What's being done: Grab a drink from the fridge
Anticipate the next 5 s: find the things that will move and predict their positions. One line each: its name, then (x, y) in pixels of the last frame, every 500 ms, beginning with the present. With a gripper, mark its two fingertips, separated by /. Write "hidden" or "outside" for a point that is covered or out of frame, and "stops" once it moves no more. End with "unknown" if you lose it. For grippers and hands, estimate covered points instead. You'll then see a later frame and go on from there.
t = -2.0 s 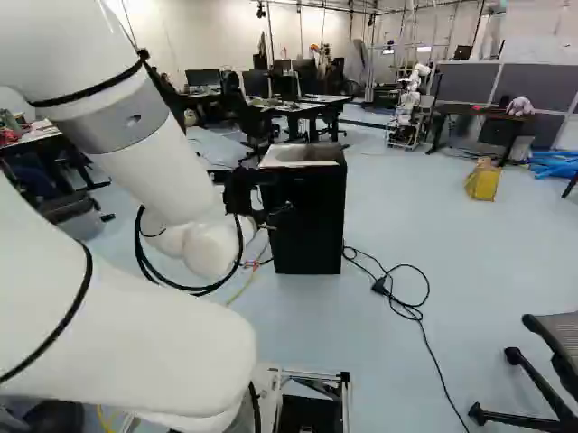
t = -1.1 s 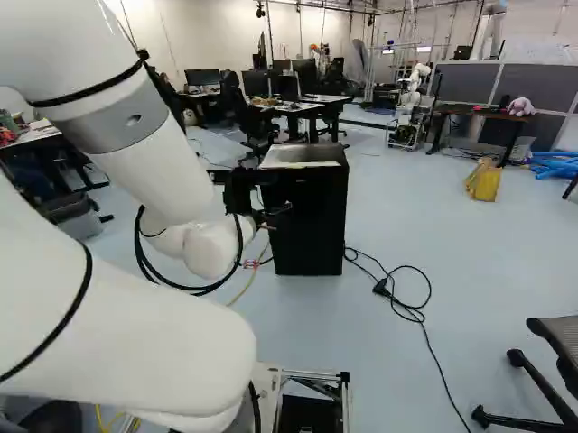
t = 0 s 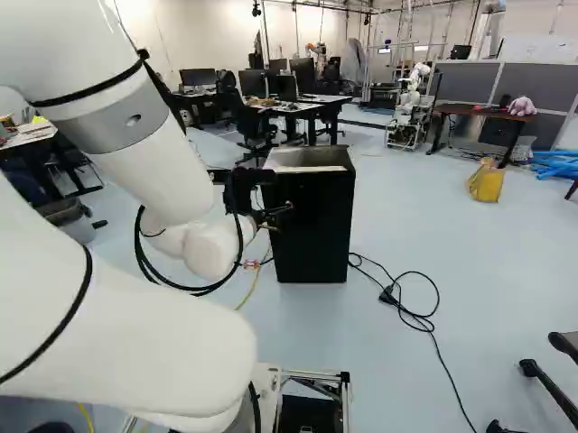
black mini fridge door: (310, 227) (314, 230) (320, 233) (325, 235) (331, 238) (336, 240) stops

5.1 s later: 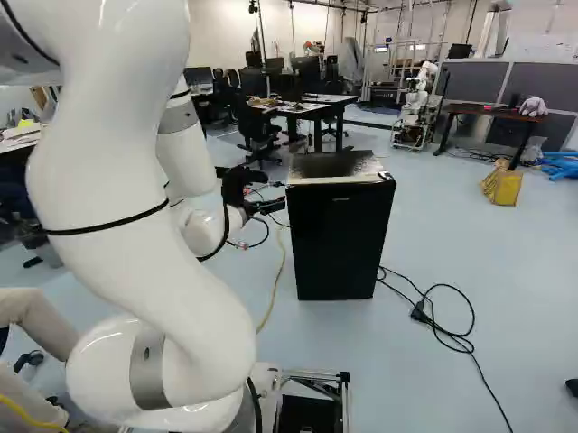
black gripper with orange fingertips: (285, 199)/(249, 189) (289, 201)/(256, 191) (293, 203)/(263, 193) (298, 206)/(270, 194) (300, 205)/(275, 192) (299, 203)/(275, 189) (299, 200)/(275, 188) (301, 201)/(278, 187) (303, 201)/(280, 187) stops

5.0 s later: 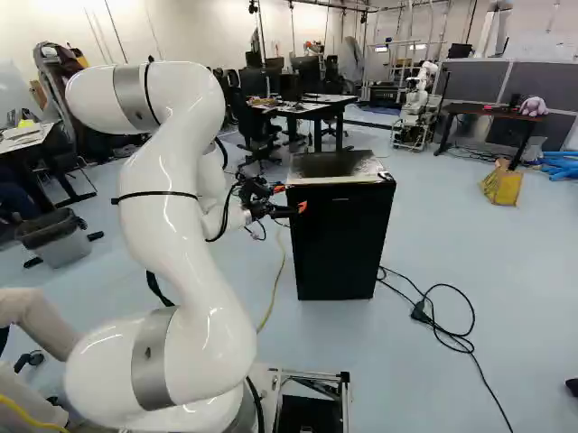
black gripper with orange fingertips: (306, 203)/(284, 188) (308, 204)/(286, 188) (309, 205)/(288, 188) (310, 206)/(289, 188) (311, 207)/(291, 189) (312, 209)/(293, 190) (312, 211)/(295, 191) (313, 214)/(295, 194) (313, 216)/(295, 197) (314, 219)/(294, 200) (315, 224)/(295, 204)

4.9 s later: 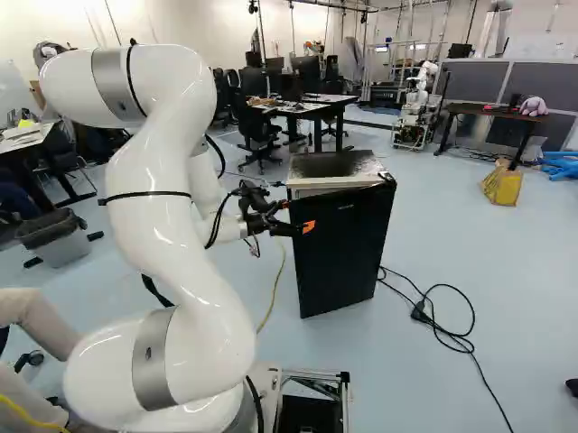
black mini fridge door: (340, 249) (341, 251) (342, 253) (343, 255) (345, 257) (347, 260) (350, 262) (353, 265) (357, 268) (361, 271) (365, 273)
black gripper with orange fingertips: (315, 223)/(294, 203) (316, 227)/(295, 207) (317, 232)/(296, 211) (320, 236)/(299, 214) (324, 240)/(302, 217) (328, 246)/(308, 221) (334, 252)/(315, 225) (340, 259)/(322, 229) (348, 267)/(334, 234) (356, 276)/(346, 240) (365, 281)/(359, 243)

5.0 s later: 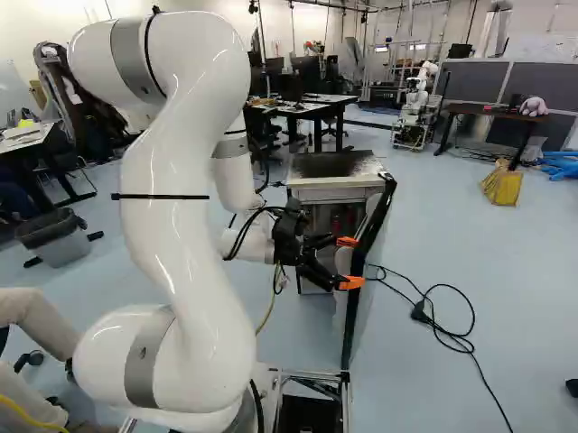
black mini fridge door: (365, 273) (371, 275) (376, 276) (384, 278) (392, 279) (400, 280) (408, 280) stops
black gripper with orange fingertips: (365, 281)/(359, 243) (375, 282)/(371, 242) (384, 282)/(383, 242) (395, 283)/(397, 242) (406, 284)/(411, 242) (416, 285)/(423, 243) (425, 287)/(436, 244) (428, 286)/(437, 243) (429, 276)/(428, 235) (424, 257)/(409, 221) (410, 241)/(384, 210)

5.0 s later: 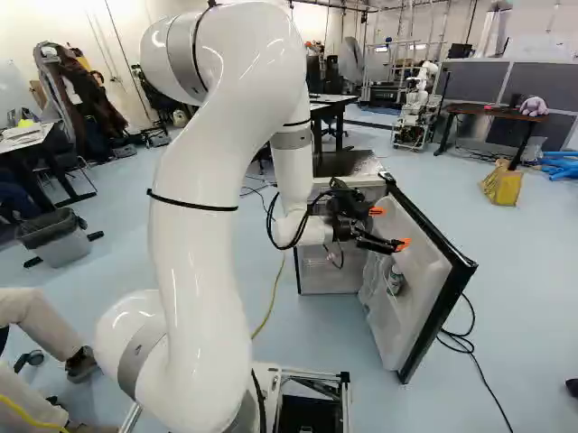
black gripper with orange fingertips: (410, 241)/(384, 210) (395, 231)/(363, 207) (379, 226)/(344, 207) (364, 223)/(324, 209) (349, 220)/(305, 211) (342, 224)/(298, 218) (345, 232)/(302, 227) (347, 238)/(305, 234) (348, 243)/(308, 240) (348, 245)/(311, 242) (349, 246)/(312, 244)

